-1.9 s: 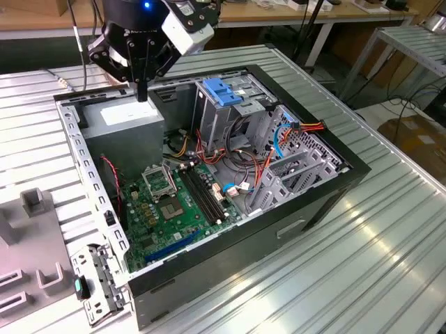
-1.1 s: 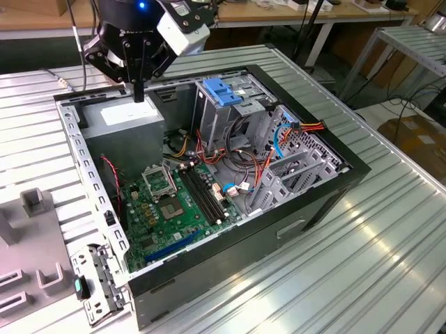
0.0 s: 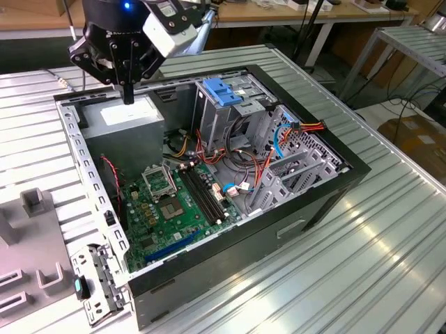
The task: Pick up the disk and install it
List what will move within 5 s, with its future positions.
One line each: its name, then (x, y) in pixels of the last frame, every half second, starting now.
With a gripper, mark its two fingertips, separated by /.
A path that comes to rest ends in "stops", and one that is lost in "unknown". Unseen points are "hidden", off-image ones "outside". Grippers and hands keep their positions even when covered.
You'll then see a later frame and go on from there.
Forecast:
gripper: (131, 104)/(131, 104) (127, 105)/(126, 105) (122, 106)/(121, 106) (116, 107)/(116, 107) (109, 109)/(109, 109) (101, 111)/(101, 111) (94, 112)/(94, 112) (87, 114)/(87, 114) (82, 115)/(81, 115) (78, 116)/(78, 116) (74, 117)/(73, 117)

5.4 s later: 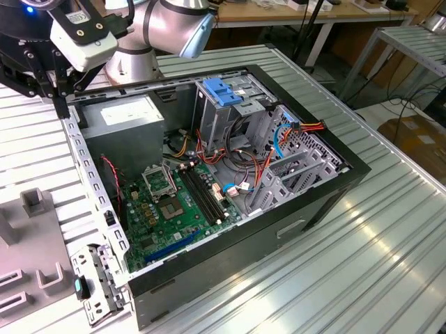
gripper: (66, 119)/(66, 119) (61, 120)/(60, 120) (55, 121)/(55, 122) (50, 123)/(50, 123) (44, 124)/(44, 124) (38, 126)/(38, 126) (32, 127)/(32, 127) (24, 129)/(23, 129) (18, 130)/(17, 131) (10, 132)/(10, 132) (1, 134)/outside

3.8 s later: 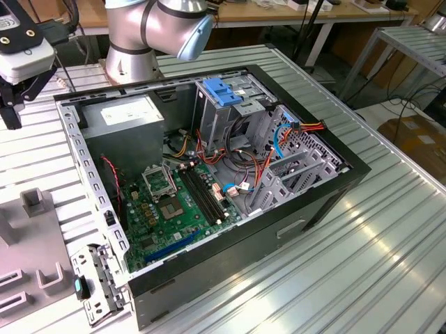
gripper: (20, 130)/(20, 130) (14, 131)/(13, 131) (4, 134)/(4, 134) outside outside outside outside outside outside outside outside

